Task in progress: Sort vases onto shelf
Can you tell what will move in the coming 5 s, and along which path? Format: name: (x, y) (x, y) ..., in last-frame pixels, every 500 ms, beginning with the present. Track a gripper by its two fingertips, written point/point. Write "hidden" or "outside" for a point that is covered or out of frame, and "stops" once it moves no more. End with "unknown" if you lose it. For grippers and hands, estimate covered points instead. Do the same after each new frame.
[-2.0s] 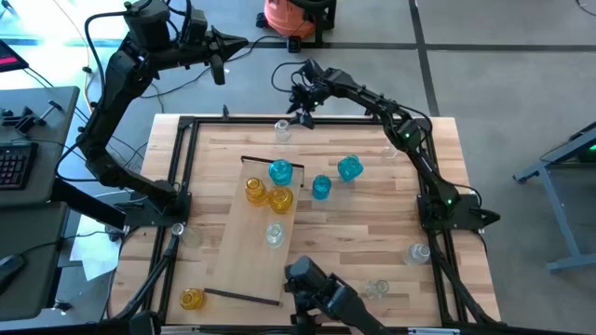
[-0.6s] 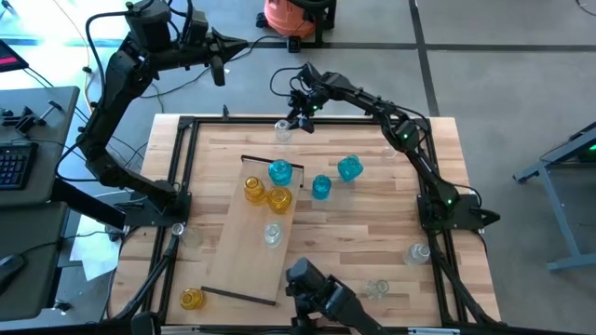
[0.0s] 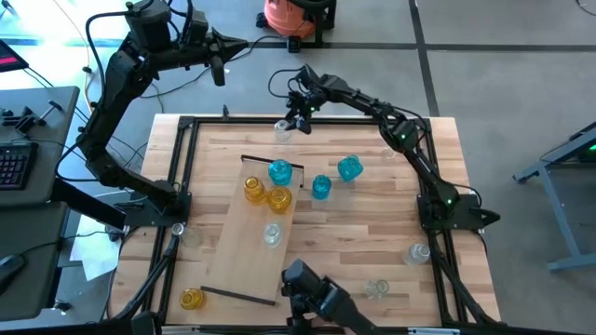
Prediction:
robot's right gripper: (285, 129)/(284, 121) (282, 130)/(281, 122) (287, 131)/(287, 128) (293, 133)/(293, 130) (287, 121)/(287, 120) (288, 118)/(288, 117) (285, 117)/(285, 113) (282, 126)/(281, 119) (280, 130)/(279, 123) stops

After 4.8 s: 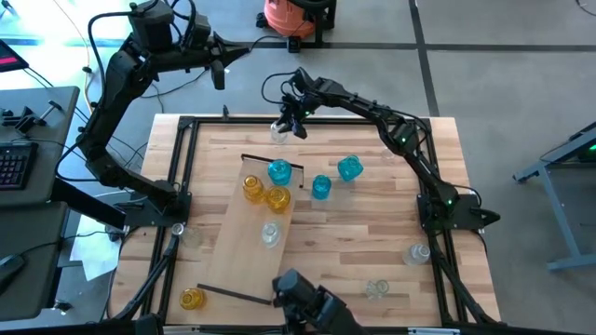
clear glass vase: (278, 132) (278, 132) (278, 132) (278, 133) (280, 132) (283, 131) (282, 133) (281, 136) (283, 138) (287, 138) (297, 138)
robot's right gripper: (279, 131)/(277, 124) (280, 130)/(279, 123) (281, 131)/(280, 124) (275, 132)/(274, 125) (280, 131)/(279, 125) (288, 131)/(287, 125) (286, 133)/(285, 127) (285, 138)/(284, 132) (285, 136)/(285, 136) (289, 137)/(289, 137) (300, 138)/(300, 138)

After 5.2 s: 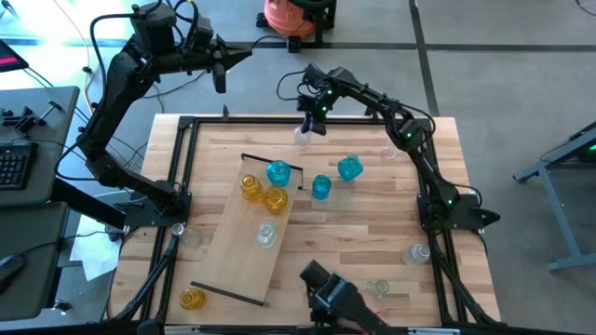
clear glass vase: (303, 137) (310, 134) (315, 132) stops
robot's left gripper: (250, 52)/(250, 52) (250, 55)/(250, 55) (250, 60)/(250, 60) (244, 62)/(244, 63) (233, 67)/(233, 67) (230, 90)/(230, 90) (216, 124)/(216, 124) (212, 164)/(212, 164) (197, 193)/(197, 193) (204, 211)/(204, 211) (213, 218)/(213, 218)
robot's right gripper: (306, 134)/(306, 134) (316, 132)/(316, 132) (315, 131)/(316, 128) (316, 130)/(316, 126) (317, 132)/(317, 128) stops

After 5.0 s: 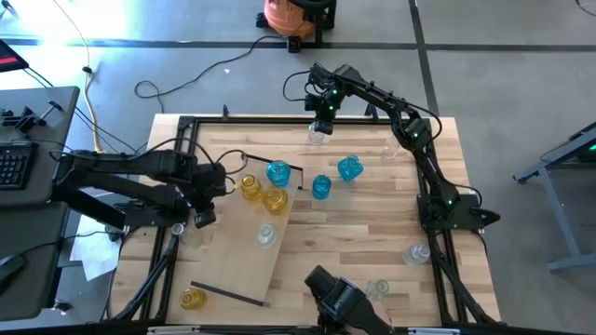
wooden shelf with black ends: (250, 229) (250, 229) (250, 229) (251, 230) (251, 230) (251, 230) (251, 230) (256, 233) (264, 234) (272, 234) (274, 234)
clear ribbed glass vase: (266, 234) (266, 234) (267, 235) (268, 235) (268, 235) (268, 235) (268, 235) (273, 237) (282, 236) (291, 235) (292, 235)
slim amber glass vase: (251, 188) (251, 188) (252, 188) (252, 189) (252, 189) (252, 189) (252, 189) (255, 191) (260, 193) (264, 193) (265, 193)
round amber glass vase: (275, 199) (275, 199) (275, 199) (275, 200) (276, 200) (276, 200) (276, 200) (279, 201) (285, 200) (291, 200) (292, 199)
robot's left gripper: (213, 218)/(213, 218) (213, 229)/(213, 229) (217, 232)/(217, 232) (221, 231)/(221, 231) (215, 231)/(215, 231) (210, 232)/(210, 232) (208, 236)/(208, 236) (216, 245)/(216, 245) (228, 248)/(228, 248) (237, 246)/(237, 246) (239, 245)/(239, 245)

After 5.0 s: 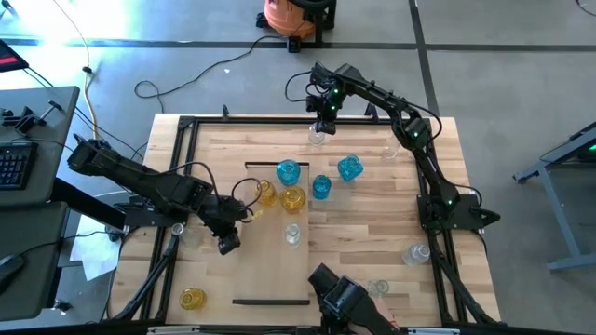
clear glass vase: (317, 135) (320, 136) (324, 137) (333, 127) (339, 123) (334, 140) (338, 188) (335, 221) (322, 234) (310, 244) (305, 239)
robot's left gripper: (239, 245)/(239, 245) (237, 242)/(237, 242) (235, 228)/(236, 228) (233, 227)/(233, 227) (239, 211)/(239, 211) (230, 206)/(230, 206) (226, 201)/(226, 201) (234, 194)/(234, 194) (245, 191)/(245, 191) (235, 210)/(235, 210) (238, 213)/(238, 213)
robot's right gripper: (317, 133)/(317, 133) (319, 129)/(319, 129) (325, 132)/(325, 132) (330, 128)/(330, 128) (343, 115)/(343, 115) (340, 138)/(340, 138) (345, 182)/(345, 182) (346, 231)/(346, 231) (333, 236)/(333, 236) (314, 241)/(314, 241) (311, 234)/(311, 234)

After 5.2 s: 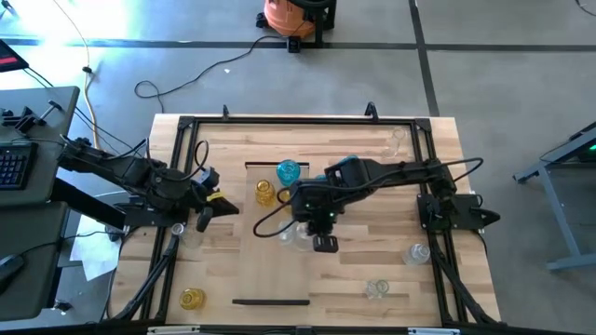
clear glass vase: (304, 237) (296, 236) (292, 236) (291, 236) (290, 236) (288, 237) (282, 239) stops
clear ribbed glass vase: (287, 232) (278, 228) (275, 227) stops
robot's left gripper: (239, 212)/(239, 212) (239, 216)/(239, 216) (237, 221)/(237, 221) (236, 222)/(236, 222) (237, 221)/(237, 221) (237, 221)/(237, 221) (237, 221)/(236, 221) (216, 259)/(216, 259) (257, 283)/(257, 283) (272, 282)/(272, 282) (272, 281)/(272, 281)
robot's right gripper: (308, 233)/(308, 233) (302, 234)/(302, 234) (298, 230)/(298, 230) (300, 230)/(300, 230) (299, 235)/(299, 233) (299, 236)/(299, 232) (299, 232)/(299, 231) (294, 201)/(294, 201) (301, 153)/(301, 153) (323, 128)/(323, 128) (329, 123)/(329, 123)

